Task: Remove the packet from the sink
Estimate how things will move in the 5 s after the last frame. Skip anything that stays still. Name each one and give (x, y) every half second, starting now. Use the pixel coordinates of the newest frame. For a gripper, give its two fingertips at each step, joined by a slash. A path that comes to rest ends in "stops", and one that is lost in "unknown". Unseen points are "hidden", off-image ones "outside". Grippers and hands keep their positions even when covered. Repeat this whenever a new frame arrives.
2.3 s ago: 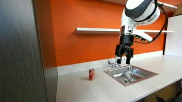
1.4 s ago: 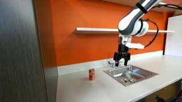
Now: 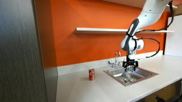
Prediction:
green snack packet: (131, 82) (131, 82) (131, 82) (131, 82) (131, 82) (131, 82) (131, 81) (131, 81) (131, 81) (130, 78) (128, 74)
gripper: (134, 71)/(126, 71) (135, 76)/(128, 76) (136, 79)/(128, 80) (136, 80)/(128, 81) (136, 81)/(128, 82) (136, 82)/(128, 83) (135, 82)/(130, 83) (133, 81)/(131, 81) (132, 81)/(132, 81) (130, 77)/(129, 78) (127, 72)/(127, 72)

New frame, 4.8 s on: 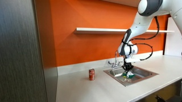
green snack packet: (128, 75) (127, 72) (125, 69) (119, 75) (112, 81) (106, 86) (106, 88) stops
gripper: (128, 74)/(128, 74) (127, 69)/(126, 69) (124, 67)/(123, 67) (116, 70)/(115, 70) (107, 76)/(106, 77) (106, 84)/(105, 84) (106, 85)/(104, 86) (107, 81)/(101, 84) (108, 75)/(101, 79) (113, 71)/(105, 73) (122, 66)/(115, 68)

